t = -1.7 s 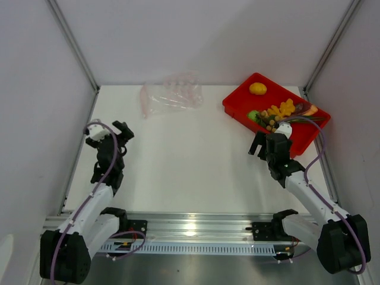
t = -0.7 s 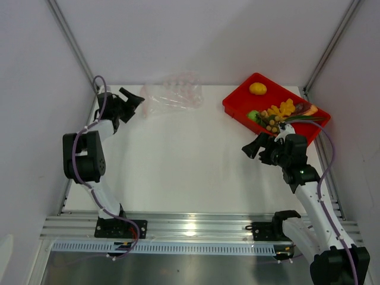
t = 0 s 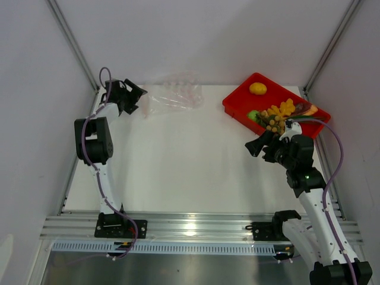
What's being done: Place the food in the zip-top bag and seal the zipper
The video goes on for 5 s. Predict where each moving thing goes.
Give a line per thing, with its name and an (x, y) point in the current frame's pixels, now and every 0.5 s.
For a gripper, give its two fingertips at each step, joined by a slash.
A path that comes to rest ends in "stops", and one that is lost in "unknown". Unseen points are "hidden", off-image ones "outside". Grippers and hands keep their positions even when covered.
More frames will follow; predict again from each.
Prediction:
clear zip-top bag: (172, 96) (174, 95) (177, 95) (175, 106) (184, 143) (189, 156) (191, 165) (192, 167) (192, 171) (191, 176) (190, 177)
robot's left gripper: (139, 107)/(147, 93) (144, 109)/(150, 95) (155, 98)/(155, 98) (157, 104)/(157, 104) (167, 139)/(167, 139) (170, 155)/(170, 155) (168, 156)/(168, 156) stops
robot's right gripper: (247, 144)/(263, 148) (248, 144)/(264, 148) (248, 145)/(264, 149) (230, 151)/(248, 154) (212, 139)/(231, 139) (187, 128)/(208, 129) (172, 127)/(194, 129) (168, 135)/(190, 135) (164, 137)/(186, 137) (168, 141)/(181, 140) (173, 145)/(173, 145)

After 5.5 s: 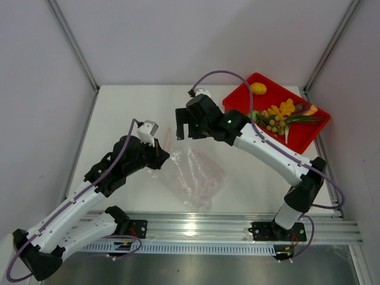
clear zip-top bag: (189, 174) (199, 184) (204, 187) (204, 187) (204, 187) (203, 187) (199, 187) (193, 186) (193, 185) (194, 184) (198, 184)
robot's left gripper: (169, 155)/(169, 155) (167, 172)/(182, 172) (152, 160)/(169, 156) (165, 170)/(176, 165) (169, 170)/(179, 166) (167, 173)/(177, 168) (158, 176)/(169, 170) (138, 170)/(150, 161) (124, 172)/(140, 159) (122, 175)/(138, 160) (124, 179)/(140, 165)
robot's right gripper: (178, 133)/(200, 131) (202, 148)/(224, 145) (203, 152)/(224, 150) (211, 161)/(231, 158) (213, 164)/(234, 162) (209, 174)/(229, 172) (198, 206)/(218, 200) (182, 206)/(200, 191) (169, 207)/(182, 190) (164, 210)/(172, 196) (171, 196)/(171, 196)

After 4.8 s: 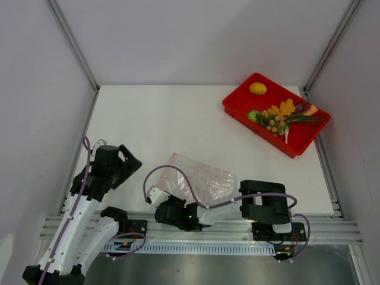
clear zip-top bag: (194, 183) (205, 184) (215, 185) (215, 186) (216, 186) (216, 188) (214, 189) (196, 161) (190, 161) (192, 165) (195, 167)
robot's left gripper: (124, 178)/(140, 163) (136, 175)/(151, 163) (165, 177)/(171, 164) (175, 178)/(178, 165) (174, 184)/(177, 171) (176, 182)/(179, 169) (183, 183)/(185, 175) (183, 159)/(183, 159) (173, 154)/(173, 154) (178, 164)/(178, 164) (182, 161)/(182, 161)
robot's right gripper: (169, 199)/(171, 196) (181, 186)/(181, 186) (203, 181)/(203, 181) (203, 185)/(203, 185) (206, 181)/(206, 181) (204, 186)/(204, 186) (199, 189)/(199, 189) (199, 187)/(214, 173) (203, 173)/(223, 165) (185, 168)/(203, 161) (180, 164)/(192, 160)

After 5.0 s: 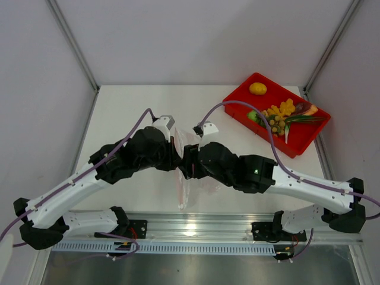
clear zip-top bag: (196, 168) (180, 157) (177, 149) (179, 147) (178, 148) (178, 149) (177, 150) stops
green onion: (298, 123) (298, 123) (298, 123) (298, 123) (298, 123) (298, 123) (298, 123) (300, 124) (302, 124) (304, 123) (292, 109)
dark red and orange meat slice: (304, 111) (304, 111) (304, 111) (304, 111) (304, 111) hidden hidden hidden hidden hidden (299, 120)
robot's left gripper: (182, 161)/(182, 161) (173, 158)/(173, 158) (163, 144)/(163, 144) (176, 150)/(176, 150) (185, 142)/(185, 142) (187, 140)/(187, 140) (187, 144)/(187, 144) (188, 144)/(188, 144) (189, 145)/(189, 145) (189, 145)/(189, 145) (191, 147)/(191, 147)
robot's right gripper: (180, 164)/(192, 160) (186, 158)/(186, 158) (183, 140)/(183, 140) (198, 150)/(200, 149) (196, 140)/(213, 138) (274, 103)/(289, 114) (286, 125)/(295, 131) (287, 130)/(295, 135) (284, 135)/(289, 137) (294, 128)/(294, 128) (281, 105)/(281, 105)

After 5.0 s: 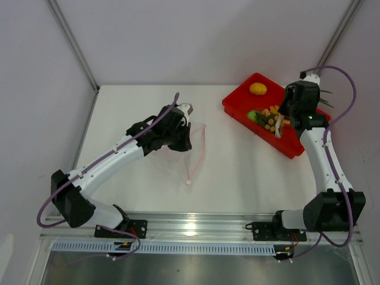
clear zip-top bag: (179, 153) (180, 153) (171, 154) (170, 155) (168, 155) (168, 156) (168, 156) (167, 151) (171, 151) (174, 150) (175, 150)
green onion: (299, 107) (227, 127) (222, 168) (221, 173) (225, 165) (220, 162) (208, 154) (198, 153) (197, 151) (197, 153) (200, 156)
robot's left gripper: (190, 147)/(190, 147) (192, 147)/(192, 147) (181, 149)/(181, 149) (178, 150)/(178, 150) (177, 151)/(177, 151) (176, 151)/(176, 151) (177, 151)/(177, 151) (179, 145)/(179, 145) (184, 144)/(184, 144) stops
robot's right gripper: (284, 105)/(284, 105) (225, 138)/(225, 138) (221, 178)/(221, 178) (213, 179)/(223, 177) (219, 196)/(224, 194) (221, 193)/(221, 193) (214, 184)/(214, 184) (212, 188)/(212, 188) (210, 188)/(210, 188) (208, 190)/(208, 190) (212, 193)/(212, 193)

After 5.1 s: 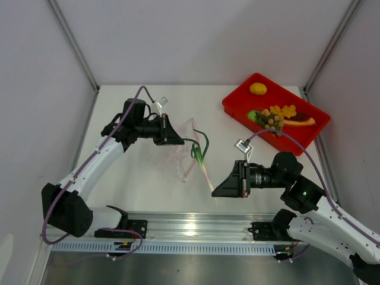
clear zip-top bag: (175, 150) (175, 150) (175, 150) (175, 152) (174, 156) (180, 158) (184, 156) (182, 155) (177, 154) (173, 161) (173, 162)
green onion: (201, 156) (196, 160) (193, 164) (189, 158) (189, 159) (186, 153) (181, 144) (175, 154) (170, 153) (165, 156) (165, 157)
robot's left gripper: (184, 142)/(184, 142) (183, 142)/(183, 142) (183, 142)/(183, 142) (182, 144)/(182, 144) (179, 149)/(179, 149) (185, 151)/(185, 151) (191, 153)/(191, 153) (189, 147)/(189, 147) (186, 145)/(186, 145) (184, 150)/(184, 150) (185, 153)/(185, 153)
robot's right gripper: (212, 193)/(212, 193) (209, 197)/(209, 197) (208, 202)/(208, 202) (202, 194)/(202, 194) (204, 184)/(204, 184) (194, 173)/(194, 173) (185, 163)/(185, 163) (188, 164)/(199, 162) (241, 119)/(252, 124) (300, 113)/(305, 123) (292, 124)/(296, 132)

